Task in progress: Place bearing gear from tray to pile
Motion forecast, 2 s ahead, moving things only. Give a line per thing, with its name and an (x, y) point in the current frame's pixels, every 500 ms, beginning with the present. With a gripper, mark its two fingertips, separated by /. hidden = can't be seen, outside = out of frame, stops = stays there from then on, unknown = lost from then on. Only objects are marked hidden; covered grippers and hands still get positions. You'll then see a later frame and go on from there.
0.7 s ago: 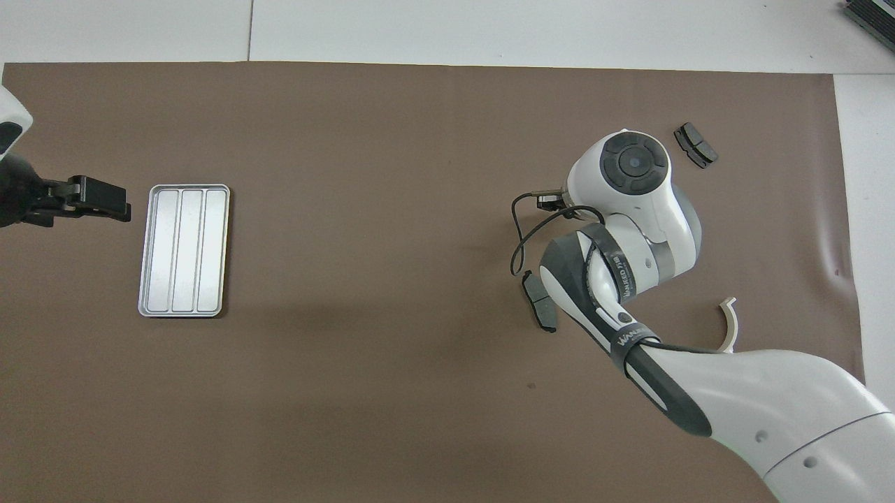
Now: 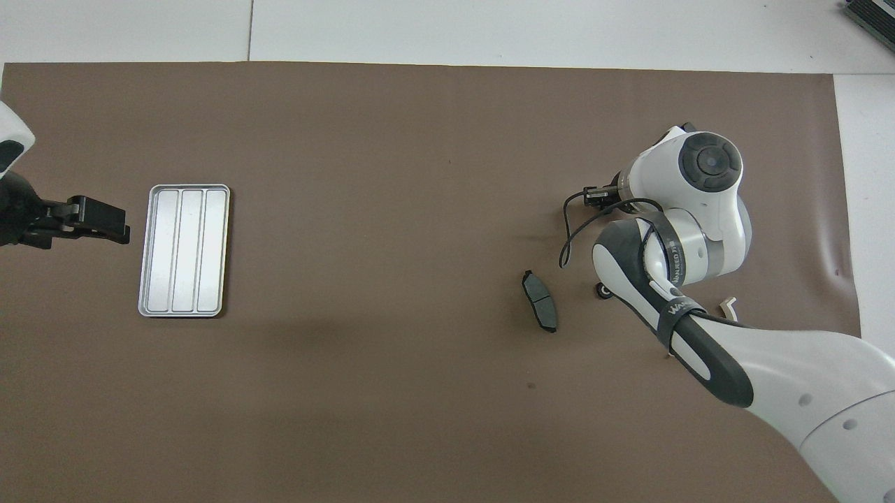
robot's right gripper: (621, 198)/(597, 199) (662, 187)/(609, 187) (727, 196)/(660, 192) (818, 216)/(738, 207) (814, 232)/(735, 225)

